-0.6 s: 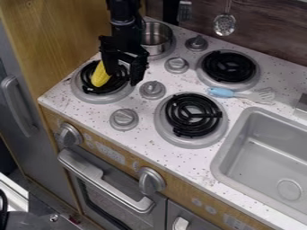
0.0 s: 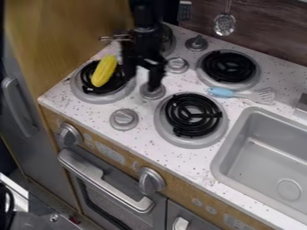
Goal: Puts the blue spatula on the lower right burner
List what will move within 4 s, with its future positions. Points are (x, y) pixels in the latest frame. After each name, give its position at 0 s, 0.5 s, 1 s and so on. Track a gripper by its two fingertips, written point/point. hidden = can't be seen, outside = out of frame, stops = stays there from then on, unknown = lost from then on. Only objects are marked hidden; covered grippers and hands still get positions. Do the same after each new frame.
spatula with blue handle: (243, 95) (243, 95) (243, 95) (245, 91) (246, 91) (224, 85) (199, 85) (176, 93) (176, 97)
black robot gripper: (129, 80)/(152, 91) (167, 84)/(188, 96) (205, 87)/(224, 102) (211, 95)/(230, 110) (217, 99)/(228, 109) (195, 96)/(206, 103) (170, 97)/(181, 103) (148, 106)/(159, 112) (148, 111)/(158, 118)

